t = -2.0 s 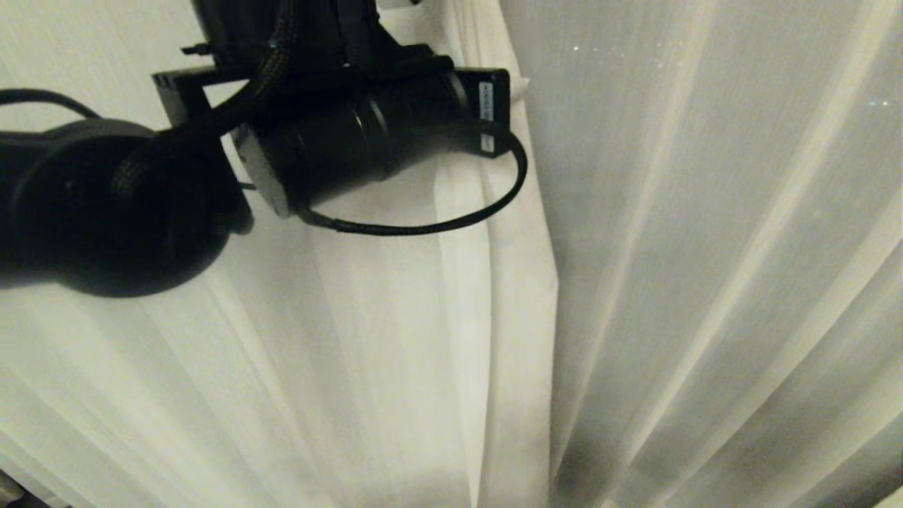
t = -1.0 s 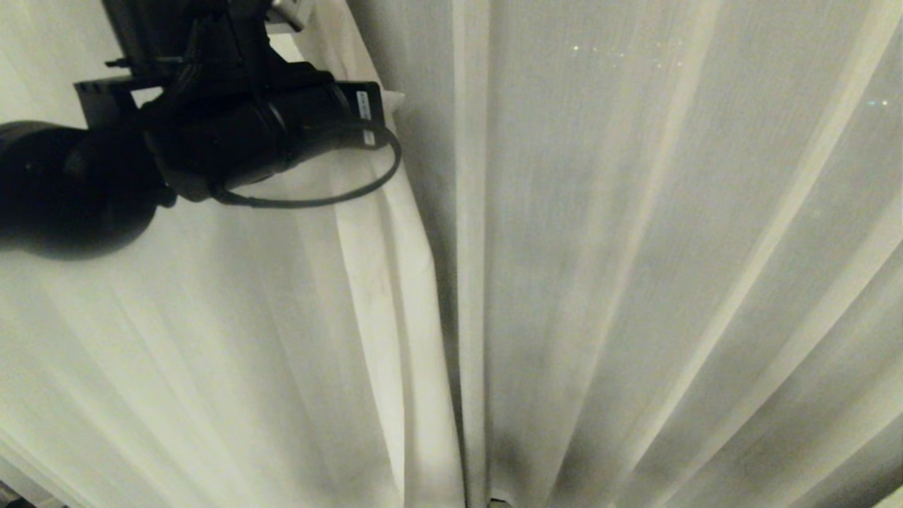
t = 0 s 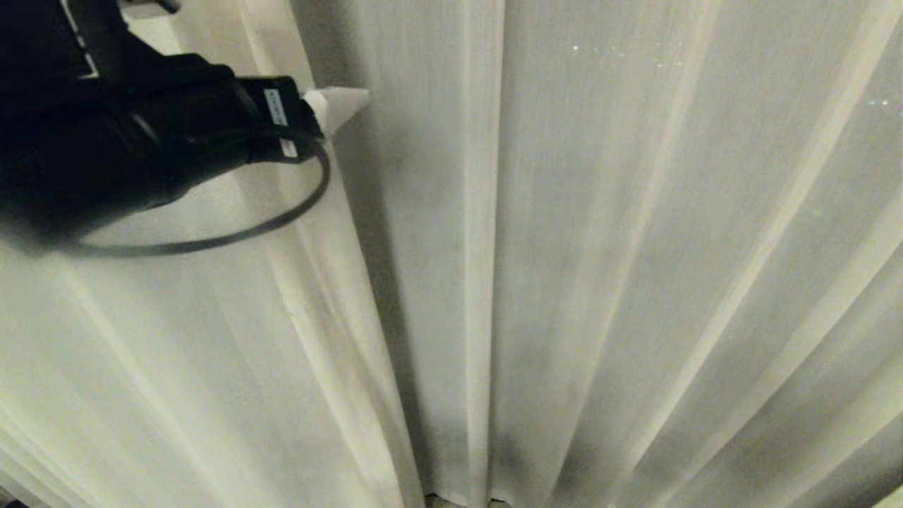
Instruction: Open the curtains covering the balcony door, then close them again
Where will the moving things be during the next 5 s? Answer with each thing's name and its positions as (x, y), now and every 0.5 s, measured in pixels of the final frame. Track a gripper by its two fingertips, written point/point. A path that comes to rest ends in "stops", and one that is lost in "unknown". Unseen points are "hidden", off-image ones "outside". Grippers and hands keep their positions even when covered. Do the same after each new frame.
white sheer curtain: (181, 271) (160, 276) (130, 286) (120, 290) (115, 292) stops
robot's left gripper: (282, 95)/(367, 93) (160, 134)/(265, 136) (37, 200)/(122, 209) outside outside outside outside (7, 480)/(10, 480) outside outside outside

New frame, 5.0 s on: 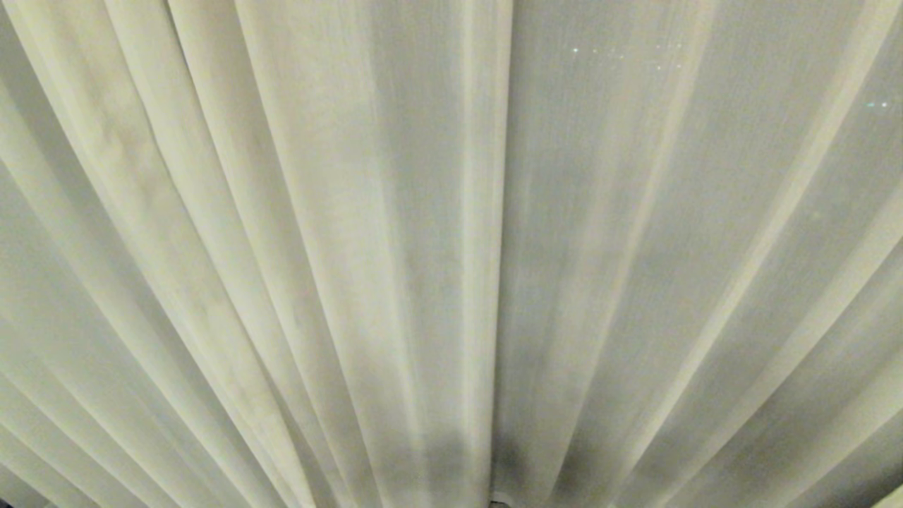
white sheer curtain: (110, 294) (110, 294) (110, 294) (110, 294) (110, 294) (118, 290) (125, 286) (112, 293) (87, 322) (72, 361) (63, 394)
heavy grey curtain: hidden hidden hidden hidden hidden (888, 494) (874, 482) (870, 477) (859, 461) (846, 442) (833, 418)

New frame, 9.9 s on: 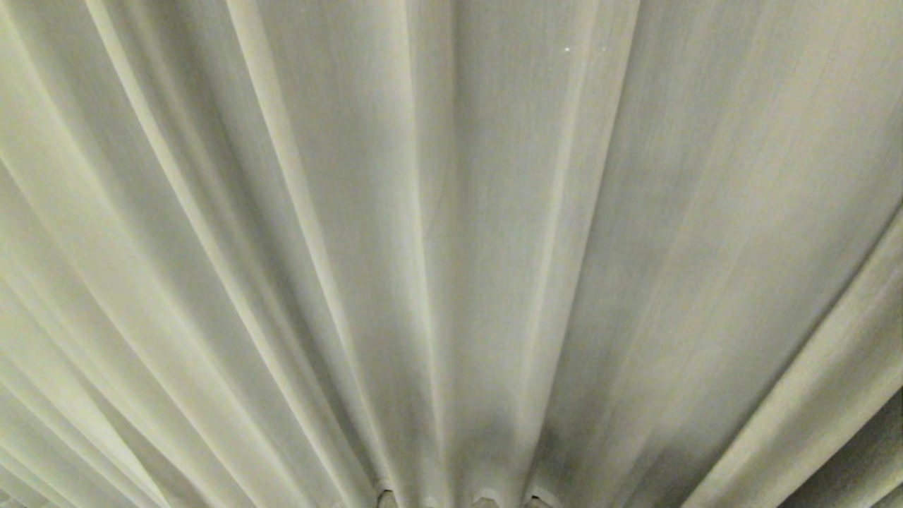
heavy grey curtain: (828, 406) (824, 398) (817, 389) (819, 392) (825, 396) (831, 391) (821, 352) (799, 305) (777, 293) (763, 286) (745, 277)
robot's right gripper: outside outside outside outside outside outside outside (866, 8)/(869, 9) (802, 7)/(805, 7) (743, 12)/(747, 12) (681, 5)/(685, 5)

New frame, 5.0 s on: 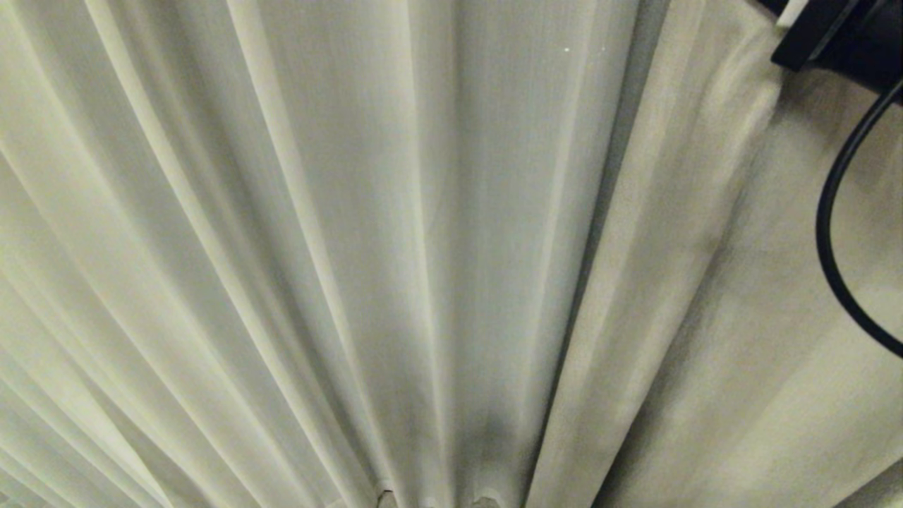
heavy grey curtain: (745, 277) (733, 271) (726, 268) (717, 264) (707, 262) (705, 262) (720, 263) (735, 265) (735, 263) (696, 257) (641, 246)
robot's right gripper: (681, 5)/(685, 5) (635, 13)/(638, 12) (596, 28)/(600, 27) (568, 33)/(571, 32) (529, 57)/(533, 56) (528, 66)/(532, 65) (573, 44)/(580, 42) (596, 57)/(659, 42) (645, 71)/(733, 49) (736, 157)/(827, 118) (857, 231)/outside

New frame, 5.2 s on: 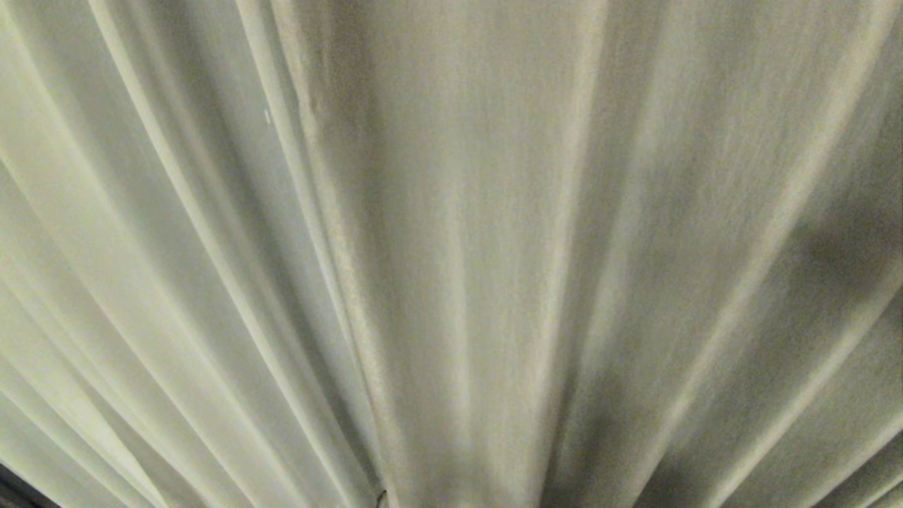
heavy grey curtain: (618, 238) (574, 231) (552, 223) (522, 228) (497, 235) (474, 241) (470, 244) stops
heavy grey curtain: (7, 500) (12, 496) (19, 491) (23, 486) (29, 482) (36, 476) (40, 468) (44, 460) (47, 454) stops
robot's right gripper: (895, 247)/outside outside outside outside outside stops

